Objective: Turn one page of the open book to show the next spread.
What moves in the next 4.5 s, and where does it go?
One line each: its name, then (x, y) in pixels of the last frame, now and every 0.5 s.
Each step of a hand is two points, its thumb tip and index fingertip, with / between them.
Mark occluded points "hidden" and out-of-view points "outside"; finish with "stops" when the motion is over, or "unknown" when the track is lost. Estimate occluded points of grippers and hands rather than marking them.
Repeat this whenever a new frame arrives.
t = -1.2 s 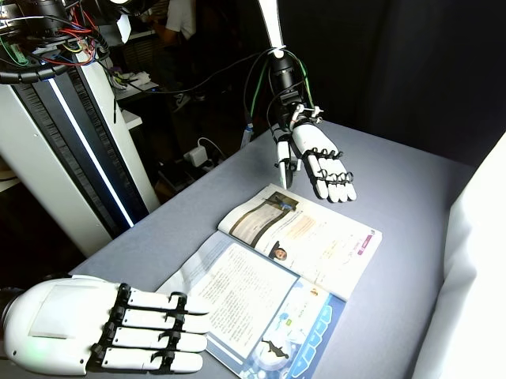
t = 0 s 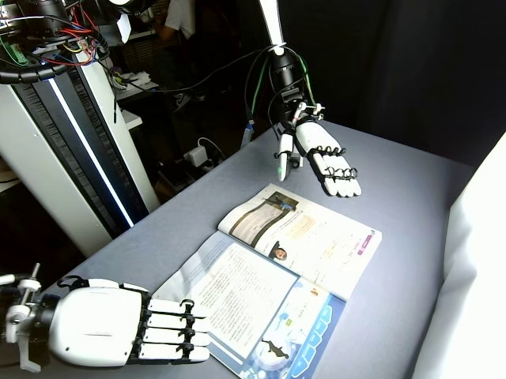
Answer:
printed book page: (254, 306) (254, 306) (260, 302) (274, 287) (291, 259) (303, 240) (305, 235) (304, 229) (300, 237) (299, 239)
left robot hand: (149, 295)/(210, 312) (160, 291)/(215, 306) (169, 282)/(223, 297) (184, 268)/(241, 282) (211, 246)/(267, 250) (232, 217)/(285, 213) (237, 180)/(285, 168) (221, 148)/(267, 125) (196, 182)/(264, 163) (176, 227)/(246, 232)
right robot hand: (281, 180)/(333, 194) (283, 178)/(334, 192) (286, 177)/(337, 188) (292, 175)/(338, 185) (301, 171)/(340, 181) (304, 168)/(339, 180) (297, 169)/(336, 183) (292, 174)/(333, 185) (298, 169)/(338, 179) (292, 166)/(337, 172)

